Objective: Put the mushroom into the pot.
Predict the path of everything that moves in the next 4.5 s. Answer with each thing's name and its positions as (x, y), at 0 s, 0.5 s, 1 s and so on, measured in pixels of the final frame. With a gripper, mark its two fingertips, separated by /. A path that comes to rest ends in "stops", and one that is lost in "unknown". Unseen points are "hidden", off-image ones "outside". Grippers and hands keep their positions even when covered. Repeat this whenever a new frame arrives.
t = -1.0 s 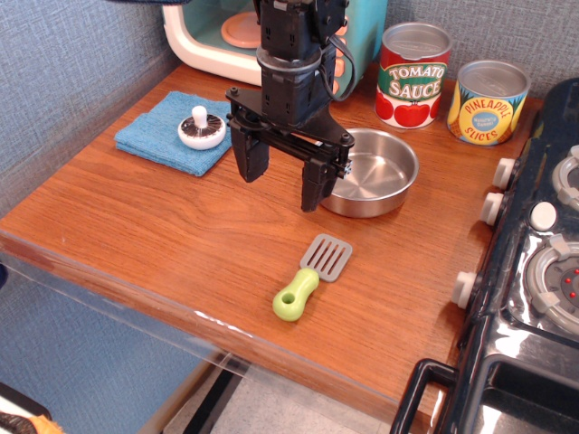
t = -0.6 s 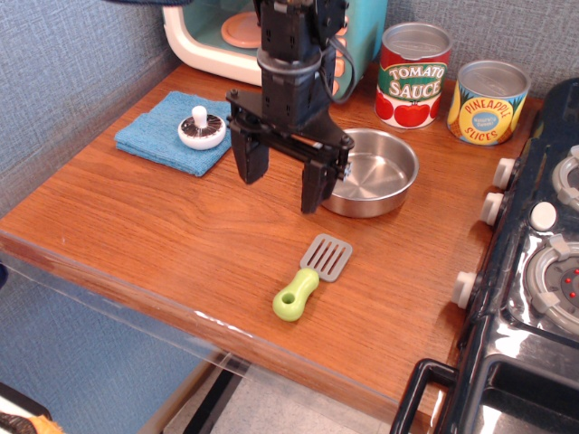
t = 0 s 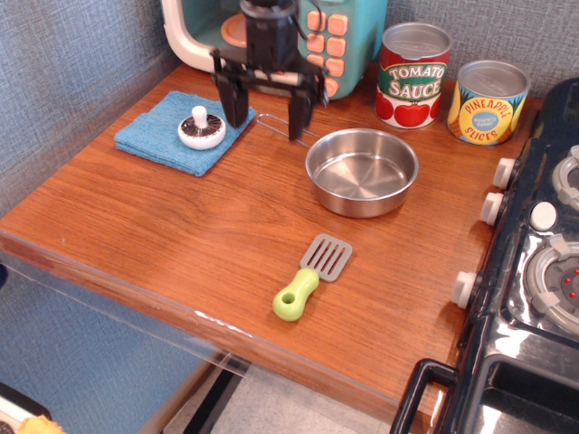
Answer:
white toy mushroom: (202, 130) (202, 130) (202, 130) (202, 131) (203, 132) (288, 93) (356, 118) (367, 144) (372, 178) (376, 173)
black robot gripper: (235, 125)/(295, 139) (194, 84)/(252, 92) (182, 104)/(238, 113) (182, 122)/(224, 129) (191, 130)/(208, 132) (273, 91)/(293, 93) (341, 117)/(361, 119) (334, 141)/(372, 153) (306, 118)/(365, 137) (258, 100)/(317, 117)

